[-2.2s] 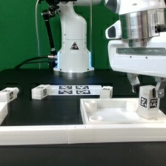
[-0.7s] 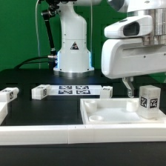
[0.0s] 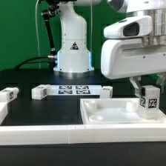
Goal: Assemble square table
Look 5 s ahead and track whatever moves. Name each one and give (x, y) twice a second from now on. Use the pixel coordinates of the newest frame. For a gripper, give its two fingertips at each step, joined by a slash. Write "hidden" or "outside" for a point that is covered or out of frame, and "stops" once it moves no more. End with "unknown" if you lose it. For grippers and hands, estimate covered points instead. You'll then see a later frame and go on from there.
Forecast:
gripper: (143, 95)/(155, 93) (141, 94)/(155, 95) (143, 94)/(154, 96) (145, 94)/(152, 96) (142, 93)/(157, 98) (136, 94)/(165, 96) (136, 95)/outside (135, 97)/(165, 94) (142, 96)/(156, 95) (142, 95)/(156, 96) (148, 94)/(156, 97)

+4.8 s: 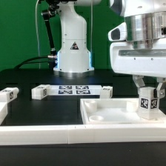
gripper: (146, 95)/(157, 97) (148, 94)/(155, 97) (144, 93)/(161, 98) (139, 94)/(165, 97) (136, 94)/outside (135, 96)/(164, 93) (141, 96)/(157, 94) (142, 95)/(156, 95) (141, 94)/(154, 95) (143, 94)/(154, 95) (148, 94)/(153, 96)

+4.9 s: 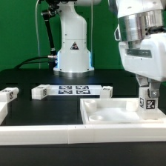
white tagged table leg: (148, 104) (148, 104) (148, 104) (148, 104) (148, 104) (148, 104) (144, 104) (139, 104) (134, 104) stops
white square tabletop: (121, 114) (121, 113) (121, 113) (121, 113) (121, 113) (121, 113) (117, 113) (113, 113) (109, 113) stops
gripper: (147, 94)/(153, 96) (149, 93)/(152, 97) (143, 91)/(160, 98) (135, 93)/(162, 97) (133, 93)/(165, 93) (135, 94)/(160, 93) (140, 94)/(154, 93) (131, 94)/(145, 95) (127, 93)/(141, 95) (124, 90)/(156, 91) (124, 91)/(155, 91)

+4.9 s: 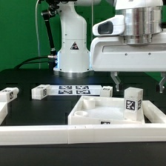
gripper: (124, 91)/(155, 91) (124, 89)/(154, 87) (119, 89)/(148, 88) (109, 85)/(136, 84) (105, 85)/(131, 84) (95, 85)/(119, 84) (91, 84)/(113, 84) (91, 85)/(113, 85) (90, 86)/(112, 86) (93, 85)/(115, 86) (92, 88)/(113, 89)

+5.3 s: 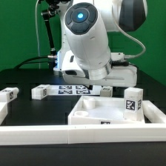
white tagged table leg: (106, 92) (106, 92) (105, 92) (103, 92) (101, 87) (99, 74) (98, 72) (95, 73) (91, 73) (87, 74) (83, 76)
gripper: (93, 89)/(114, 90) (93, 92)/(114, 94) (95, 93)/(115, 95) (100, 94)/(109, 94) (97, 88)/(107, 89) (95, 74)/(105, 74) (92, 70)/(103, 69) (90, 69)/(101, 68) (82, 63)/(95, 63) (79, 67)/(92, 67) (76, 65)/(90, 64)

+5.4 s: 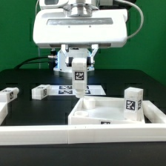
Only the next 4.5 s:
white tagged table leg: (79, 77) (77, 82) (76, 83) (79, 87) (81, 91) (82, 94) (82, 98) (81, 99) stops
gripper: (72, 65)/(86, 65) (71, 71)/(84, 71) (70, 72)/(84, 72) (71, 74)/(84, 74) (75, 79)/(89, 80) (76, 82)/(89, 83) (76, 86)/(89, 87) (76, 87)/(89, 88) (69, 88)/(97, 90) (66, 86)/(96, 87)

